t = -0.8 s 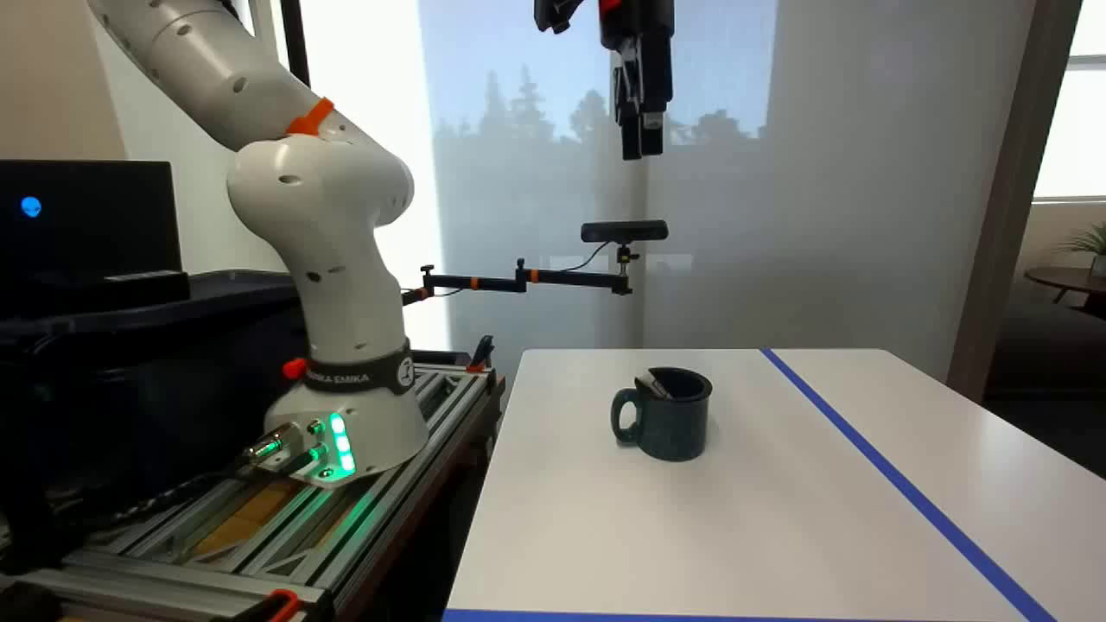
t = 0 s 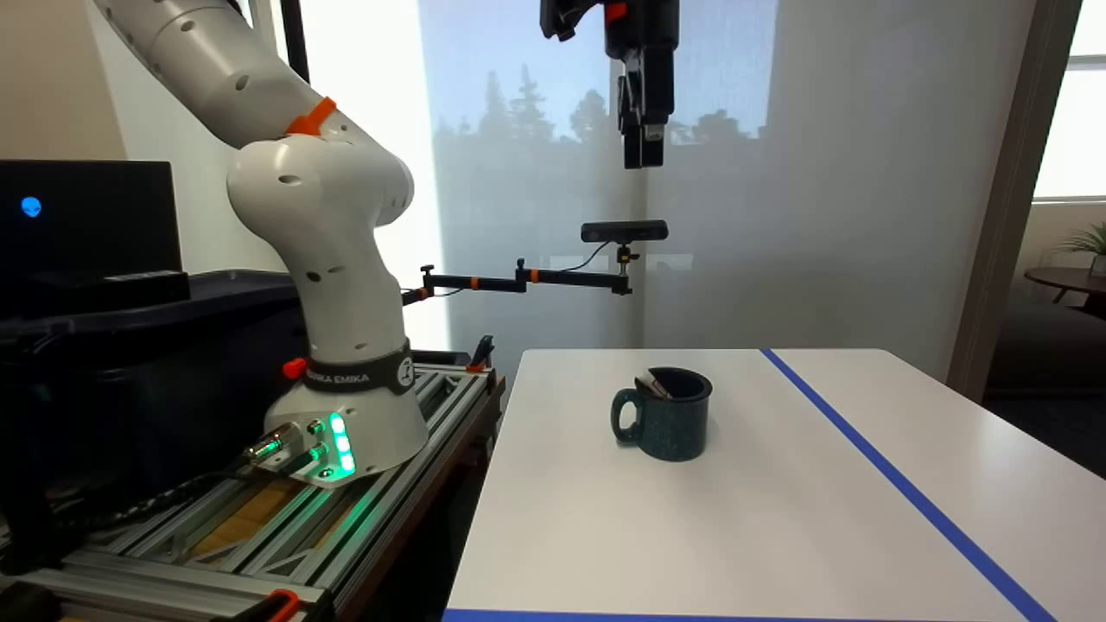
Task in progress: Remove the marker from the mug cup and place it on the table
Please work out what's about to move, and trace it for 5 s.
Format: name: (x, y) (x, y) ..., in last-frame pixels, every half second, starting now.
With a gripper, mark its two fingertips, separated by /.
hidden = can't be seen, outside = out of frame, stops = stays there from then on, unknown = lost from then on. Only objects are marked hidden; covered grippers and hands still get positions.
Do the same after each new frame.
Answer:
gripper: (653, 168)/(635, 171) (675, 220)/(659, 209) (692, 263)/(677, 241) (686, 300)/(670, 274) (679, 324)/(660, 298) (676, 336)/(659, 309) (685, 354)/(666, 327) (688, 372)/(671, 348) (684, 385)/(670, 365) (680, 396)/(668, 378) (675, 402)/(663, 384)

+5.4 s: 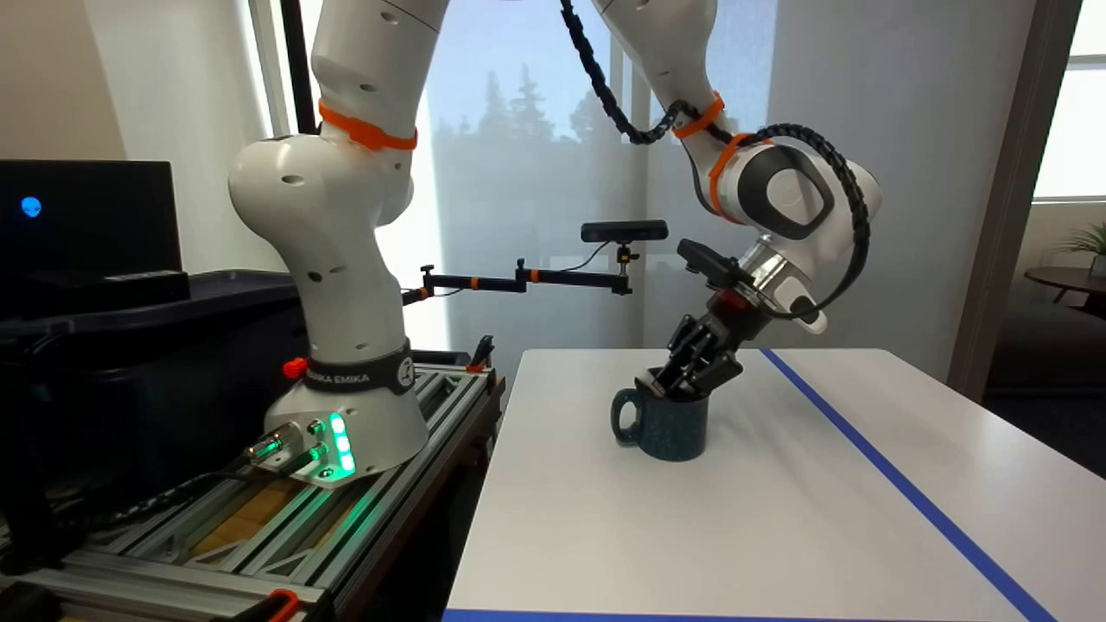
orange-capped marker: (667, 397) (669, 397) (672, 380) (676, 362) (679, 344) (720, 412) (722, 459) (701, 479) (697, 488) (700, 498) (704, 512)
gripper: (670, 402)/(660, 386) (663, 403)/(655, 390) (654, 393)/(650, 386) (653, 351)/(648, 344) (673, 348)/(669, 342) (720, 418)/(716, 411) (711, 473)/(708, 463) (687, 479)/(683, 467) (690, 469)/(676, 430) (675, 404)/(657, 367) (698, 367)/(676, 340)

